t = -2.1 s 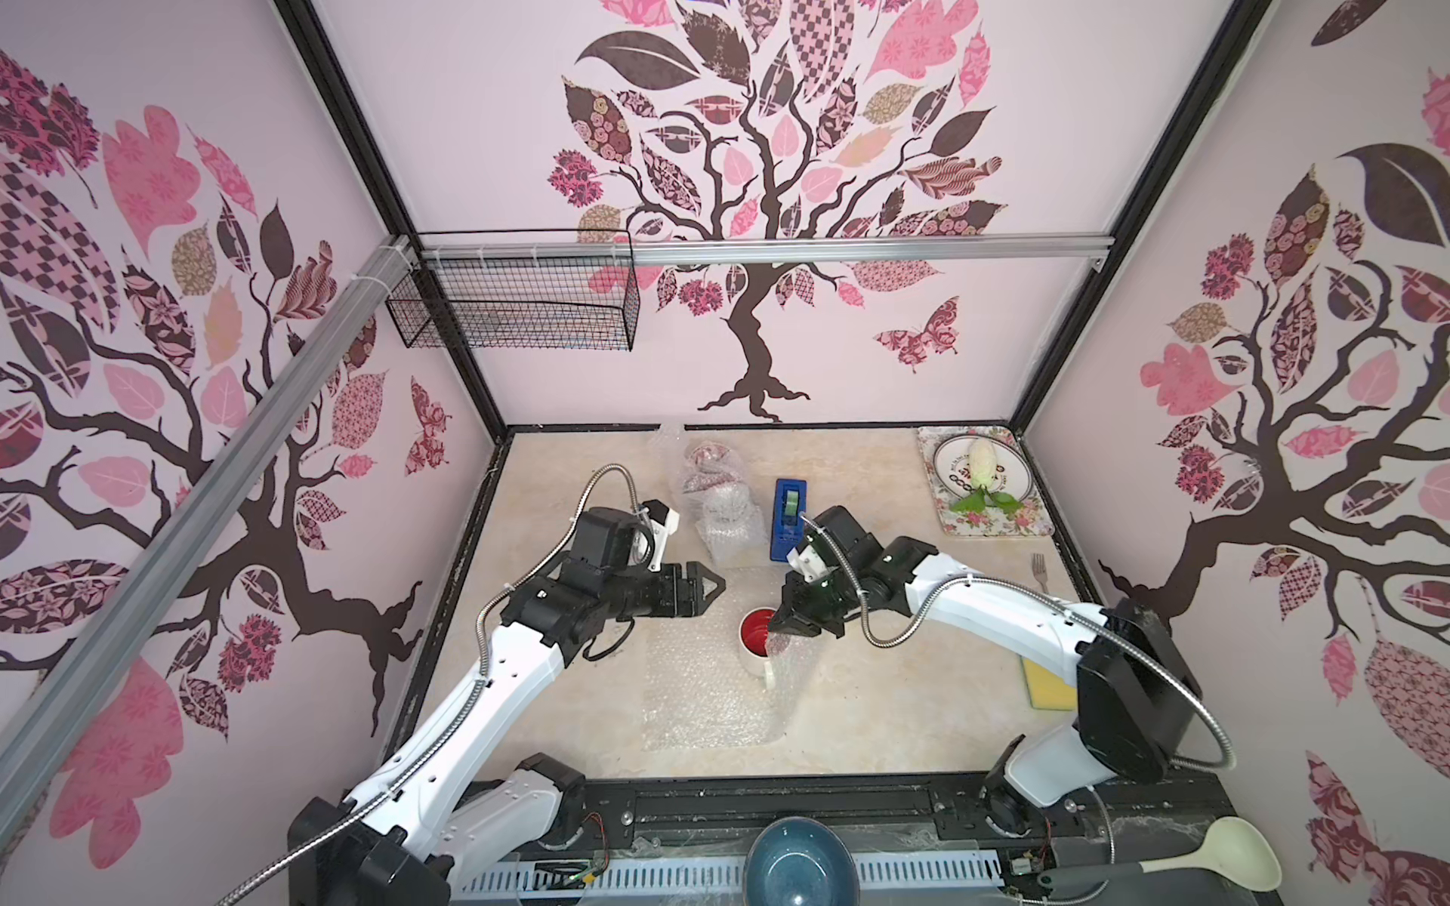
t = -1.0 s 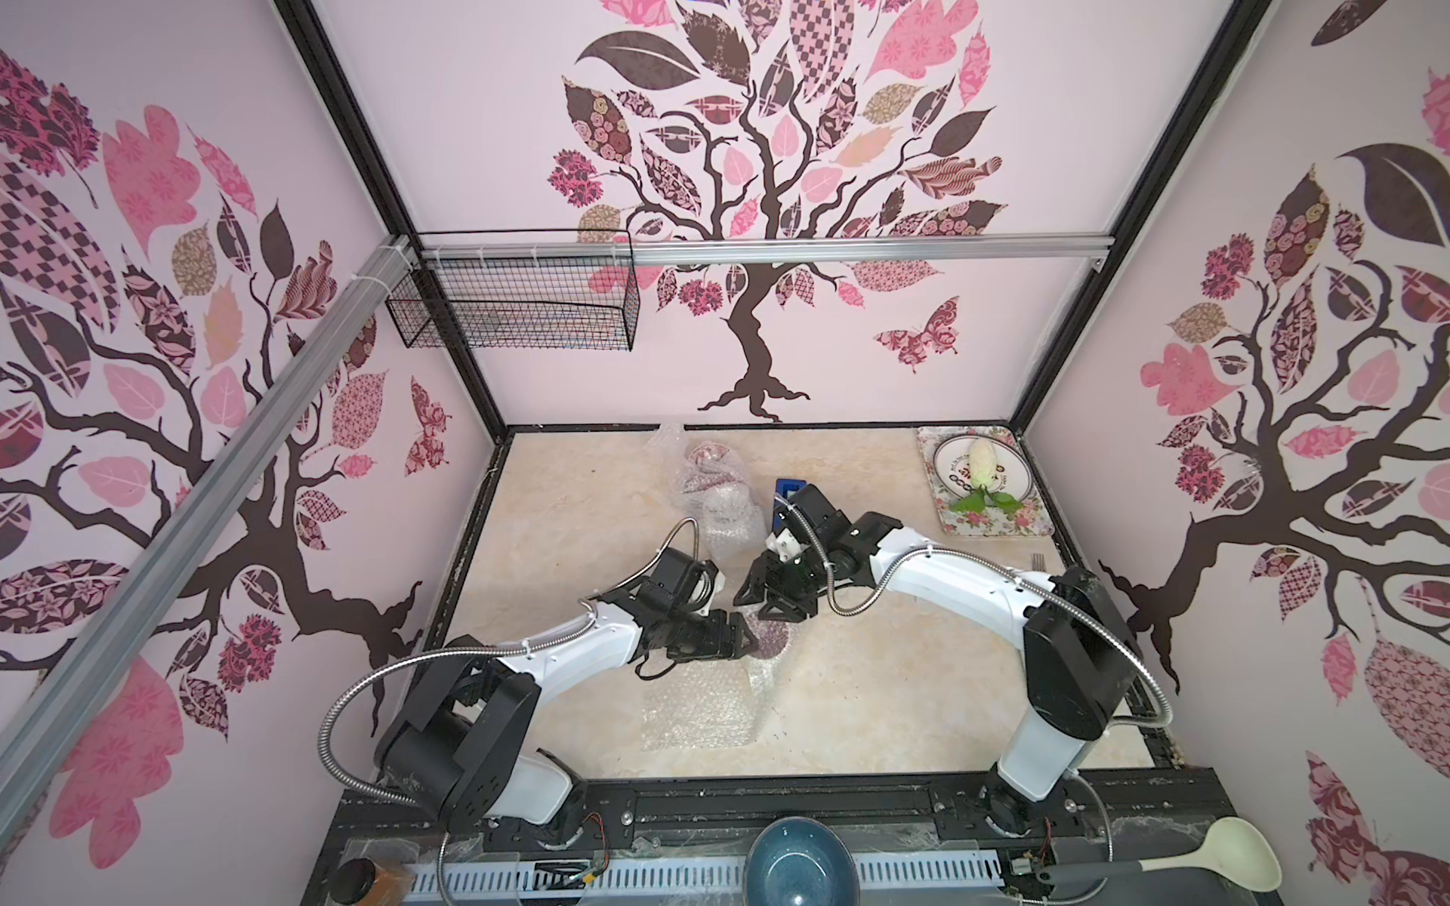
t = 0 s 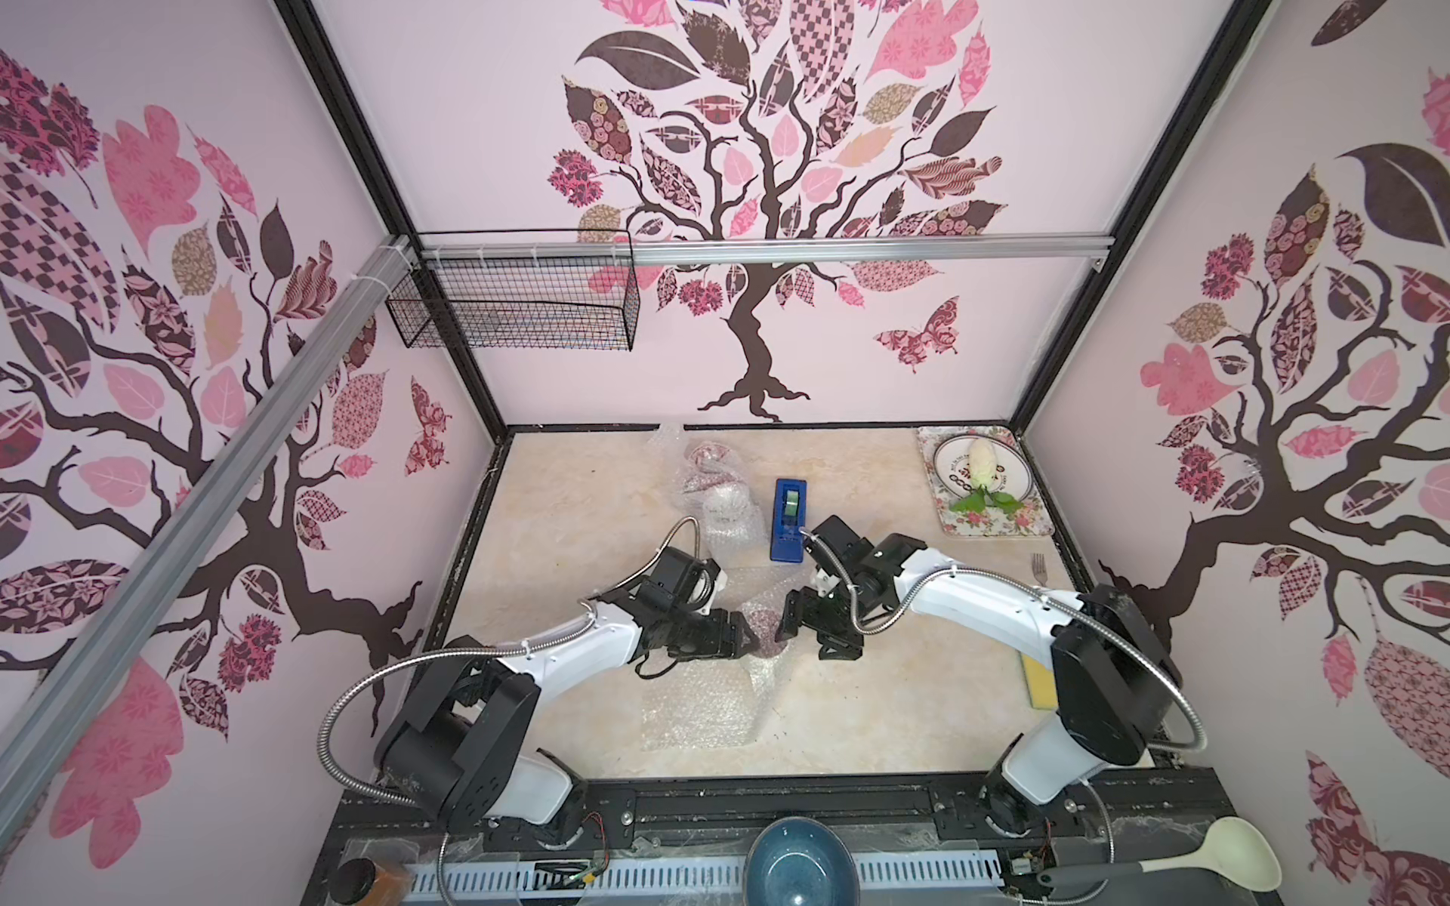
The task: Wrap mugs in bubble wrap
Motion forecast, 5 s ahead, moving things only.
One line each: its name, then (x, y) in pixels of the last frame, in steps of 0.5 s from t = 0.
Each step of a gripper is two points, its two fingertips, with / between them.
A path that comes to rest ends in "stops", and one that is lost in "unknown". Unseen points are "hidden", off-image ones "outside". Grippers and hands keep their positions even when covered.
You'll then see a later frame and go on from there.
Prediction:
robot's left gripper: (721, 649)/(757, 646) (659, 574)/(697, 559) (628, 617)/(661, 602) (656, 612)/(667, 609) (687, 575)/(688, 575) (724, 604)/(725, 604) (738, 637)/(739, 637) (747, 652)/(749, 653) (745, 652)/(750, 656) (726, 619)/(746, 628) (731, 615)/(756, 621)
robot's right gripper: (774, 640)/(814, 654) (769, 655)/(809, 661) (769, 651)/(812, 658) (766, 640)/(813, 647) (763, 632)/(810, 642) (763, 628)/(809, 640) (776, 586)/(823, 608) (761, 580)/(806, 605) (756, 618)/(803, 639) (770, 639)/(814, 655) (770, 636)/(813, 652)

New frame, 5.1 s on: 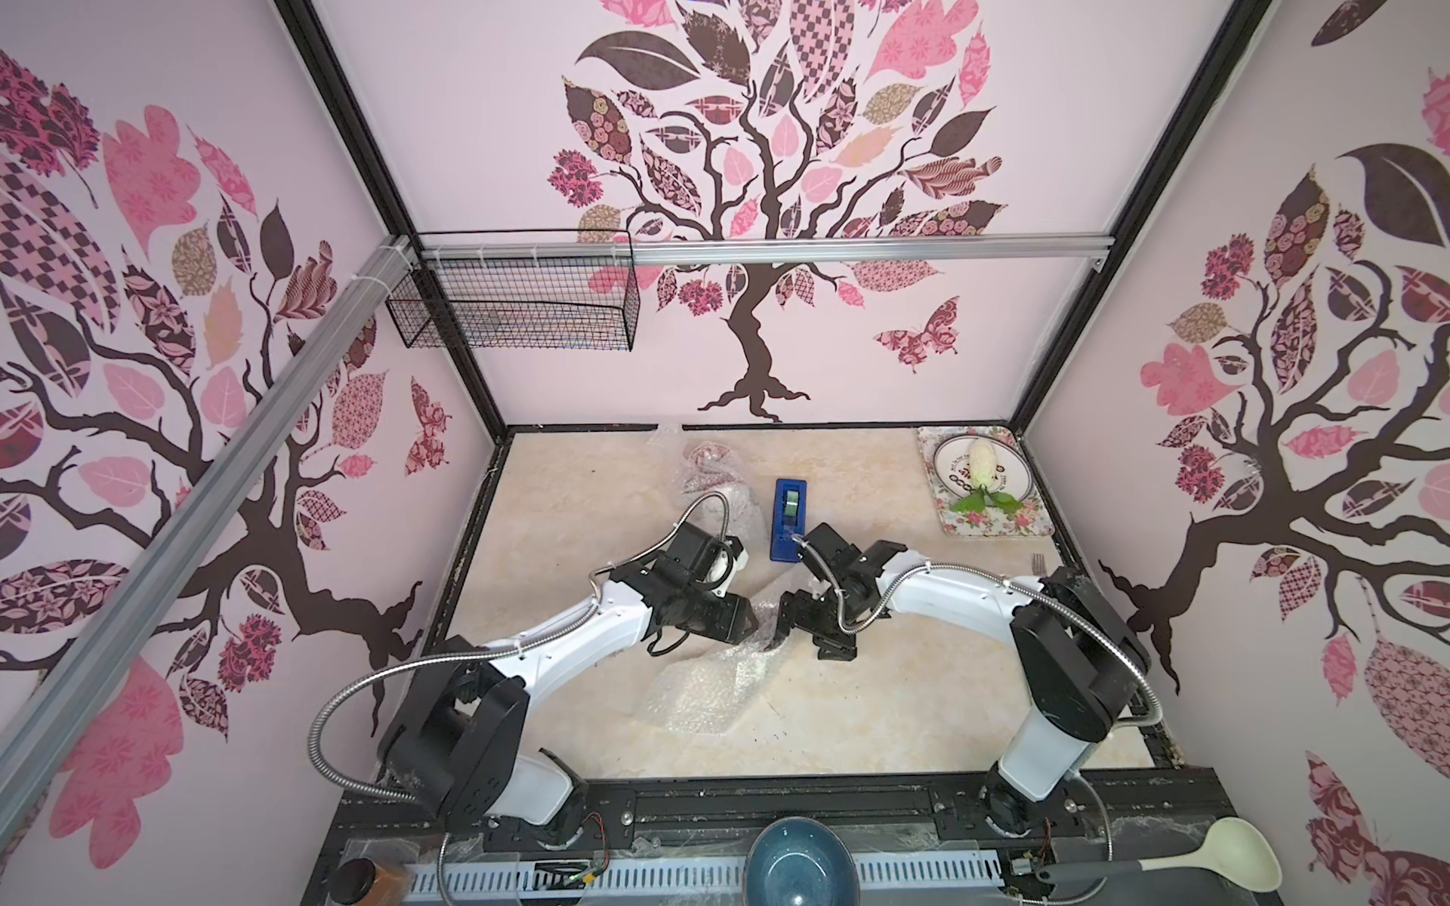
robot's left gripper: (733, 622)/(756, 628) (734, 636)/(756, 641) (735, 635)/(757, 640) (736, 631)/(757, 634) (740, 631)/(760, 634) (741, 631)/(761, 633) (741, 631)/(761, 634) (741, 632)/(761, 634) (744, 628)/(764, 630) (747, 622)/(767, 622) (747, 597)/(769, 596)
robot's right gripper: (771, 636)/(814, 652) (771, 601)/(819, 623) (773, 643)/(810, 655) (768, 642)/(802, 647) (808, 565)/(851, 585) (812, 528)/(838, 540) (821, 535)/(821, 535) (770, 570)/(770, 570) (770, 621)/(770, 621) (761, 651)/(761, 651) (760, 653)/(760, 653)

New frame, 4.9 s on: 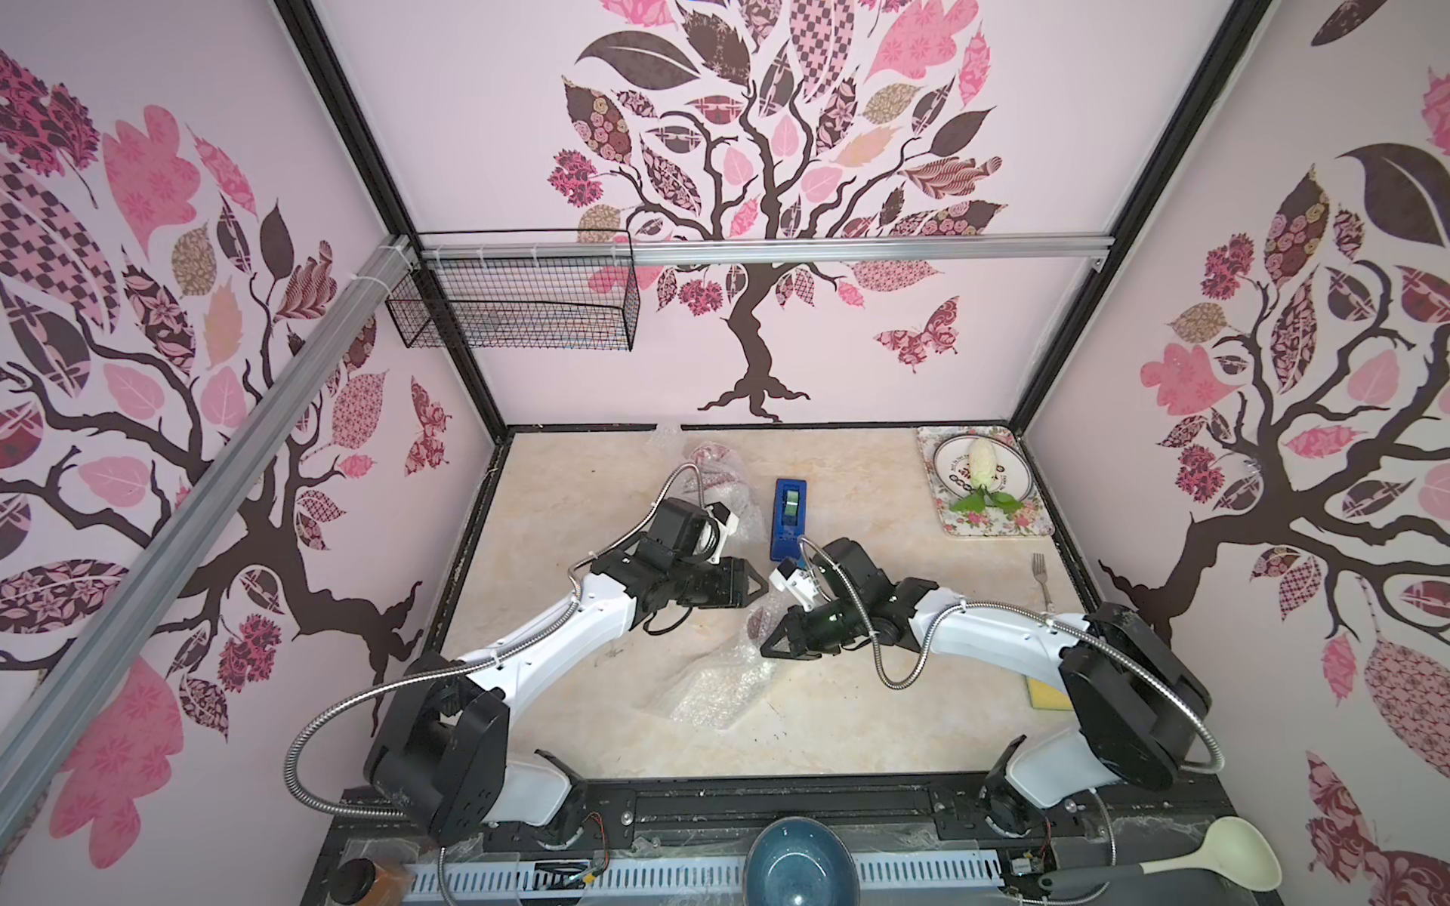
robot's left gripper: (744, 591)/(767, 589) (745, 621)/(768, 620) (725, 637)/(763, 638) (735, 632)/(774, 629) (732, 645)/(772, 645) (736, 646)/(775, 647) (737, 645)/(774, 647) (701, 605)/(744, 602) (639, 684)/(681, 665) (636, 729)/(671, 711) (662, 712)/(678, 704)
robot's right gripper: (760, 653)/(760, 653) (759, 653)/(760, 653) (757, 652)/(757, 652) (756, 653)/(756, 653) (754, 659)/(761, 659) (777, 611)/(808, 617) (777, 631)/(810, 638) (769, 643)/(802, 649) stops

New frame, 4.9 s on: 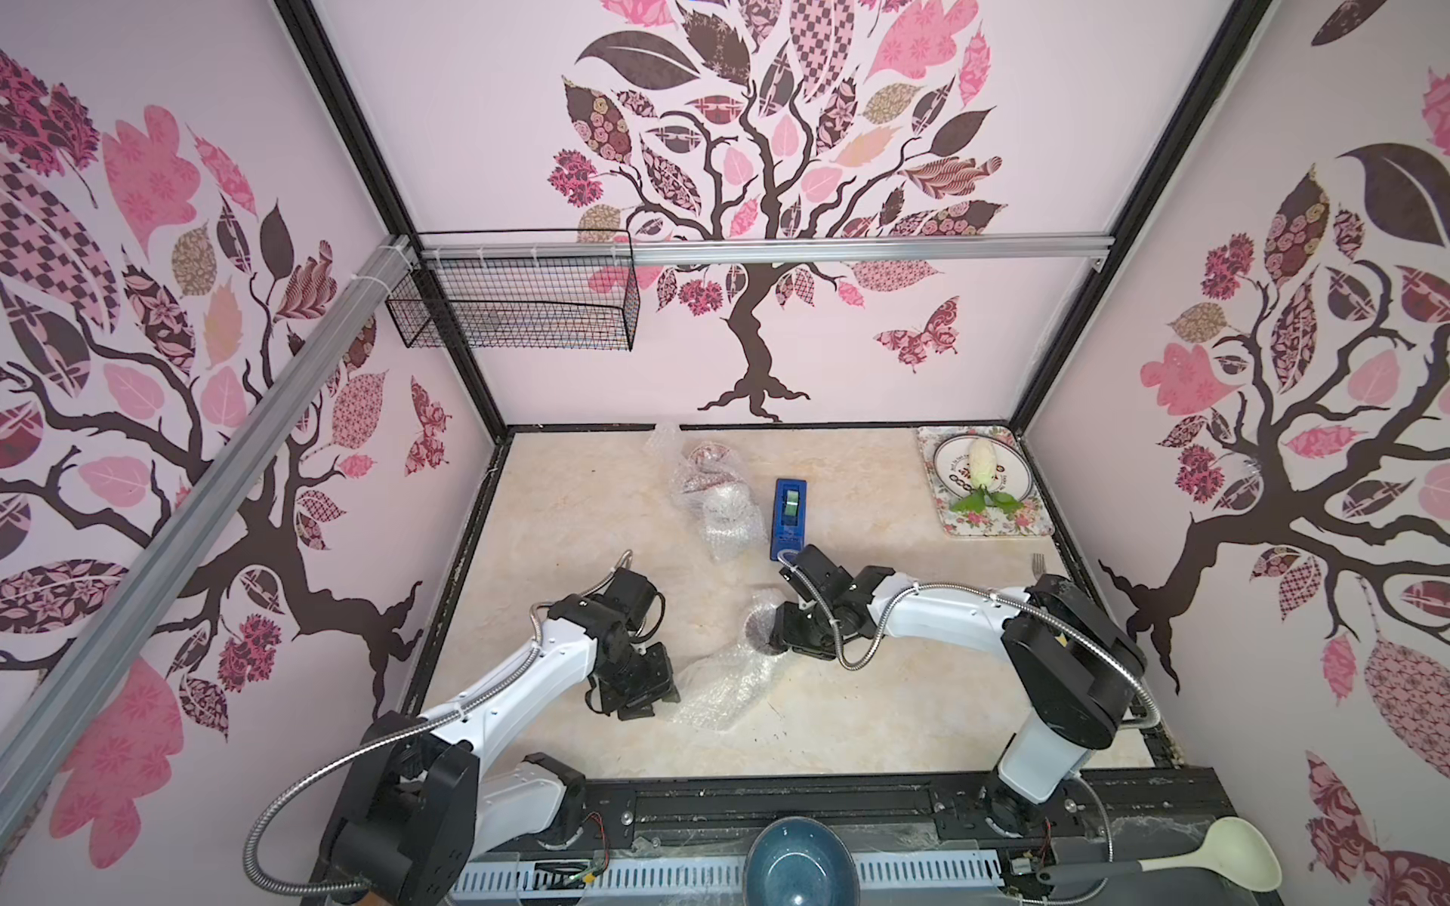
clear bubble wrap sheet: (732, 666) (743, 657) (758, 643) (764, 636) (764, 633) (764, 632) (765, 630) (771, 626) (776, 626) stops
robot's left gripper: (653, 713)/(678, 700) (706, 674)/(707, 673) (768, 603)/(769, 602) (768, 600)/(769, 600) (772, 603)/(773, 602) (776, 603)/(776, 602) (785, 601)/(786, 600) (781, 600)/(794, 589) (735, 549)/(760, 534) (754, 602)/(775, 594) (747, 625)/(771, 620)
robot's right gripper: (769, 641)/(796, 646) (768, 641)/(793, 645) (767, 639)/(792, 644) (774, 631)/(812, 638) (783, 600)/(815, 606) (769, 617)/(786, 619) (768, 616)/(780, 617) (778, 612)/(778, 612) (791, 614)/(791, 614) stops

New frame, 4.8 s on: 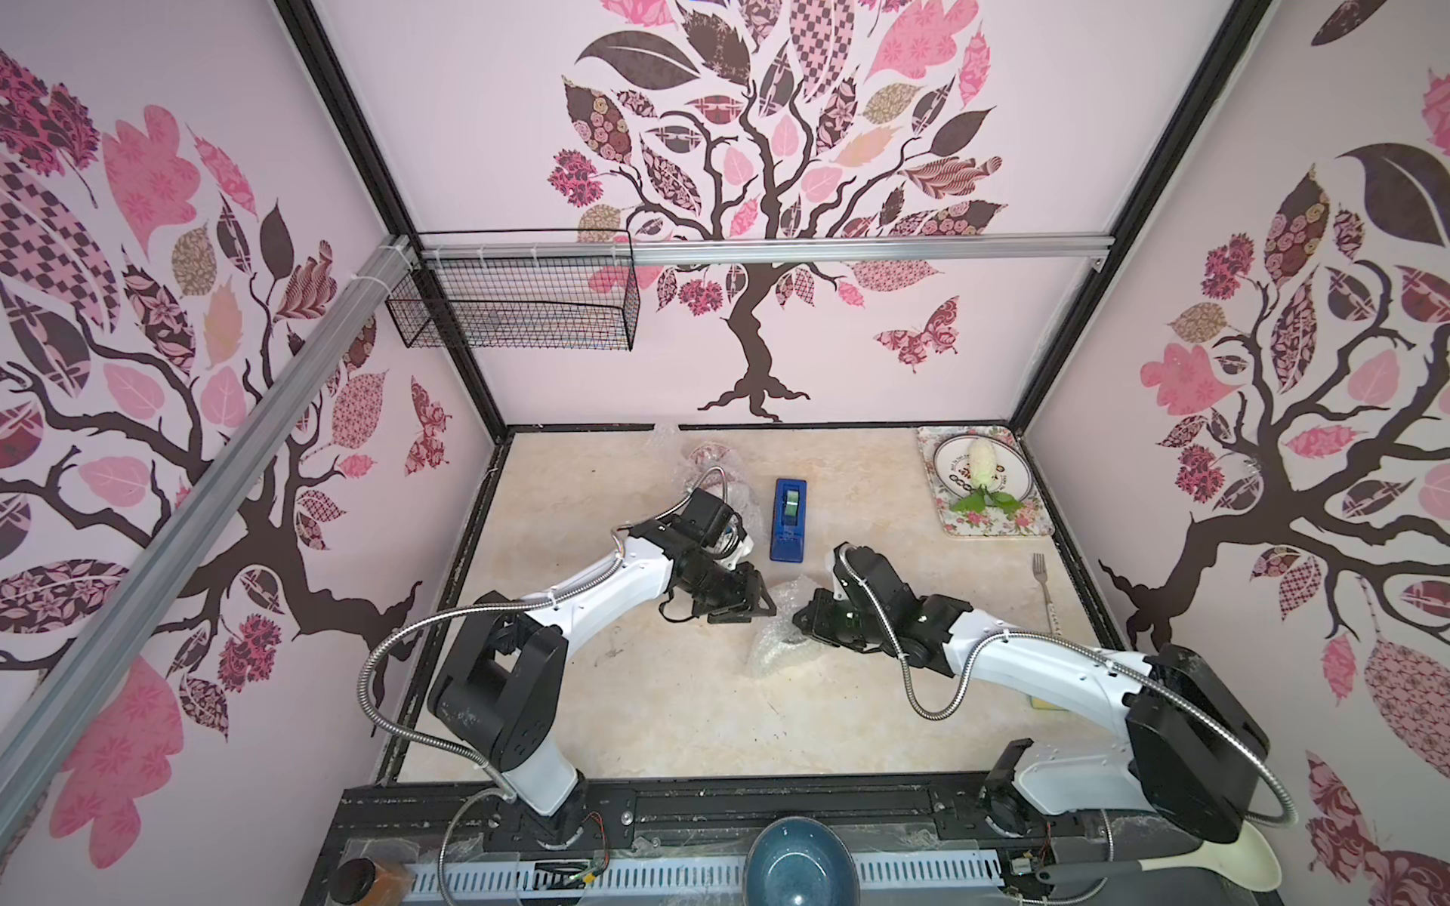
white mug with red interior: (788, 623) (788, 623) (788, 621) (788, 621) (788, 621) (789, 623) (790, 623) (791, 623) (747, 610) (723, 621) (717, 626)
clear bubble wrap sheet: (784, 627) (786, 625) (786, 625) (786, 627) (787, 627) (788, 627) (788, 627) (788, 627) (745, 613) (719, 623) (713, 628)
robot's left gripper: (752, 618)/(774, 612) (747, 628)/(772, 623) (752, 632)/(776, 629) (755, 633)/(778, 631) (756, 634)/(778, 631) (759, 633)/(779, 631) (762, 632)/(778, 630) (764, 628)/(773, 627) (719, 615)/(726, 615) (687, 630)/(691, 630) (689, 631)/(693, 631)
robot's right gripper: (794, 617)/(794, 617) (795, 618)/(795, 618) (799, 604)/(813, 611) (803, 587)/(822, 596) (810, 609)/(810, 610) (817, 616)/(817, 616) (817, 619)/(817, 619) (814, 622)/(814, 622) (810, 579)/(838, 592) (794, 501)/(807, 509) (789, 509)/(800, 517)

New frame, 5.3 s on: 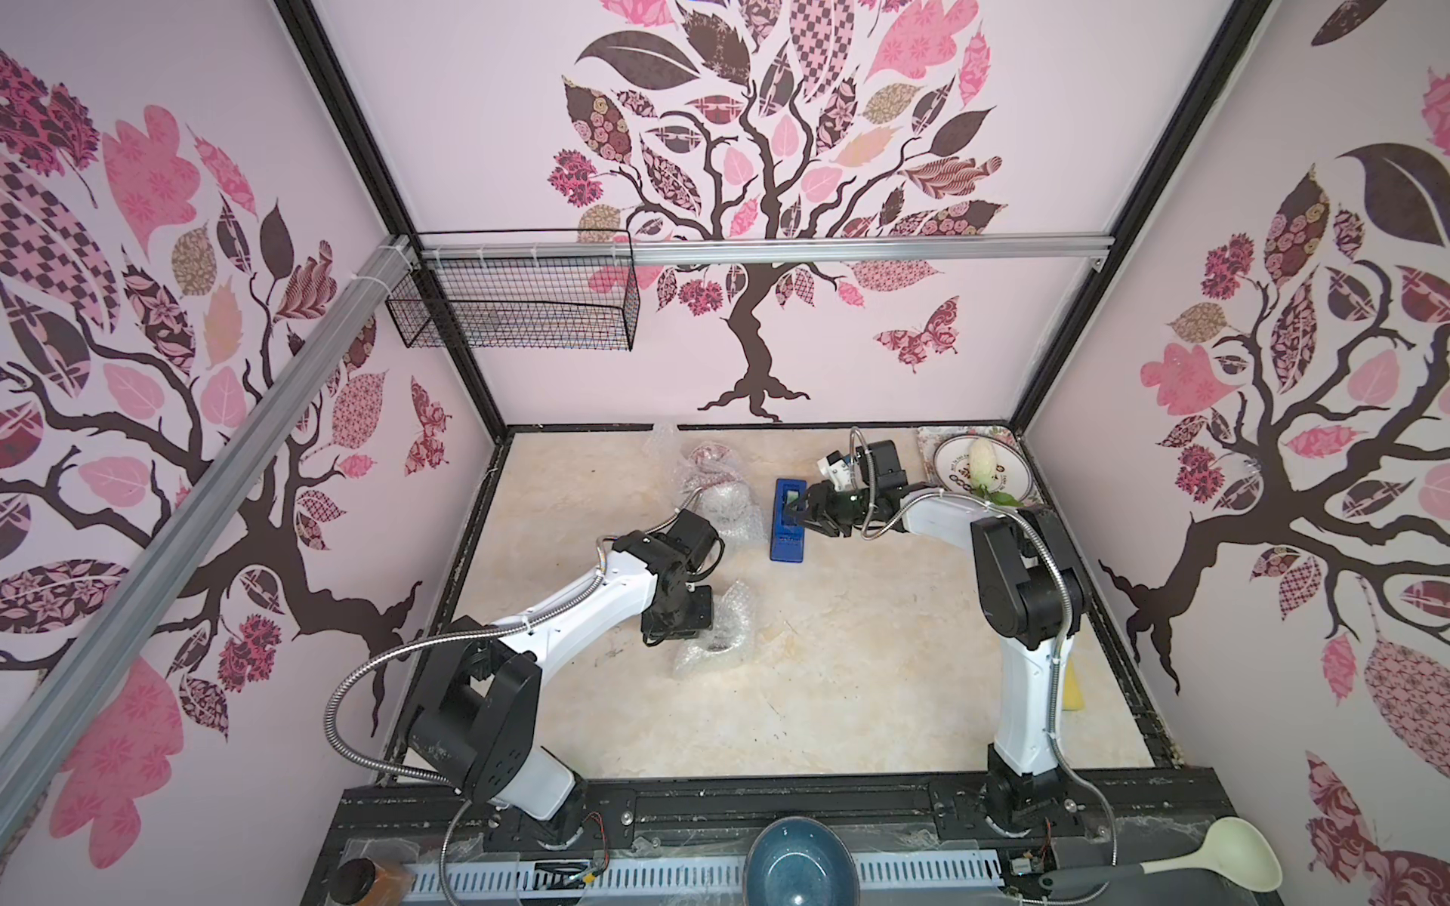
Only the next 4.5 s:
robot's right gripper: (785, 508)/(795, 516) (782, 509)/(792, 517) (777, 510)/(784, 518) (783, 511)/(783, 511) (779, 437)/(779, 437) (780, 494)/(780, 494) (787, 540)/(788, 540) (787, 547)/(787, 547) (781, 563)/(781, 563) (782, 563)/(782, 563)

